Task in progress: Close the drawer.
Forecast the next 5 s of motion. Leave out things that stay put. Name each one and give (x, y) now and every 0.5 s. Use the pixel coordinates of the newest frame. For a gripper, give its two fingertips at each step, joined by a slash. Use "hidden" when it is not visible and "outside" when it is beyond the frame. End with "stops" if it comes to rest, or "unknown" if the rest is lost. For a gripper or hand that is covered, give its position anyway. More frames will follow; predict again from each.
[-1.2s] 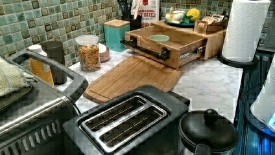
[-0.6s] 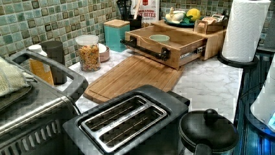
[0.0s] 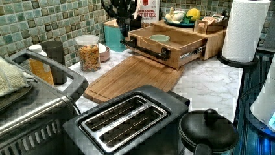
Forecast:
wooden drawer with black handle: (165, 45) (165, 45) (165, 45) (165, 45) (165, 45) (165, 45) (167, 44) (171, 43) (177, 41) (185, 38) (186, 38)
small green cup: (159, 41) (159, 41) (159, 41) (159, 41) (159, 41) (160, 40) (162, 40) (166, 39) (172, 36) hidden hidden
black robot gripper: (124, 37)/(126, 36) (123, 49)/(125, 49) (124, 52)/(126, 52) (125, 52)/(128, 52) (130, 54)/(133, 54) (134, 53)/(137, 53) (137, 52)/(139, 51) (142, 50)/(145, 49) (150, 47)/(152, 47) (160, 44)/(163, 44) (162, 43)/(164, 43)

